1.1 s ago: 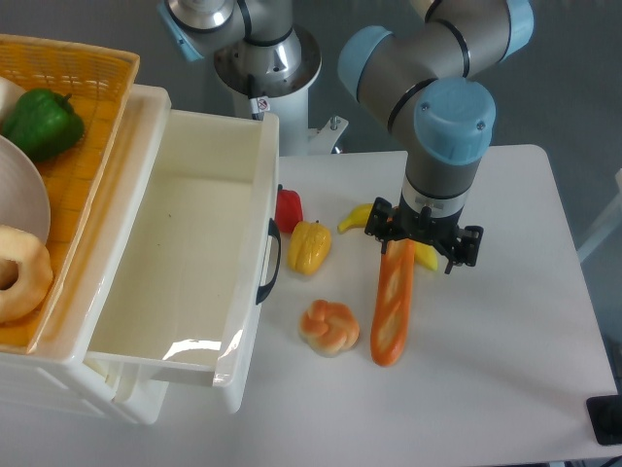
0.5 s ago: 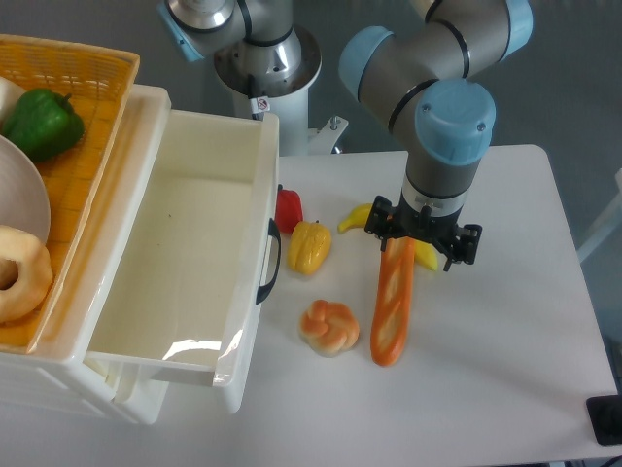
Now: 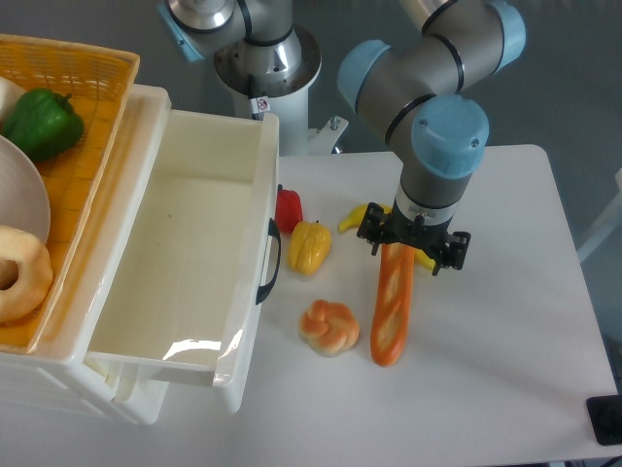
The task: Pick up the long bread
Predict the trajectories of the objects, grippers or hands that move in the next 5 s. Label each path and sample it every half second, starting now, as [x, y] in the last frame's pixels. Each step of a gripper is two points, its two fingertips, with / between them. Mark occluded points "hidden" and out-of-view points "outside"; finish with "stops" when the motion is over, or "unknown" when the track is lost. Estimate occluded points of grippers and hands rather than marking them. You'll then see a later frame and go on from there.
gripper: [433, 268]/[378, 250] [417, 274]/[364, 258] [404, 282]/[355, 265] [408, 284]/[360, 268] [417, 291]/[369, 276] [420, 290]/[373, 275] [419, 290]/[372, 275] [415, 291]/[378, 279] [407, 290]/[383, 282] [401, 290]/[396, 288] [412, 291]/[408, 290]

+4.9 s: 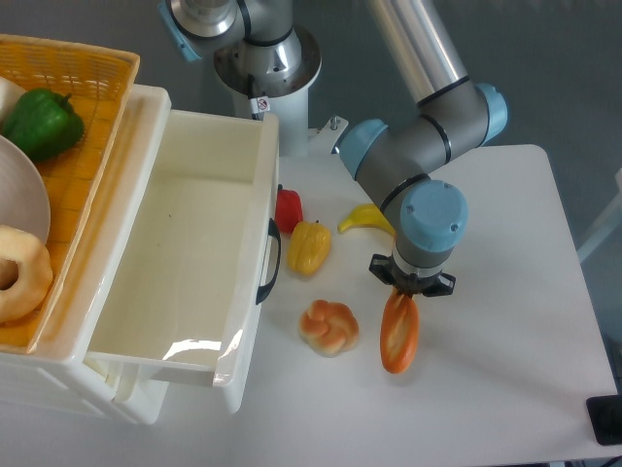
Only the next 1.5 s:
long orange baguette: [403, 297] [388, 287] [372, 282] [371, 281]
gripper: [409, 292]/[405, 291] [392, 283]/[388, 282] [375, 280]/[371, 278] [378, 280]/[374, 278]

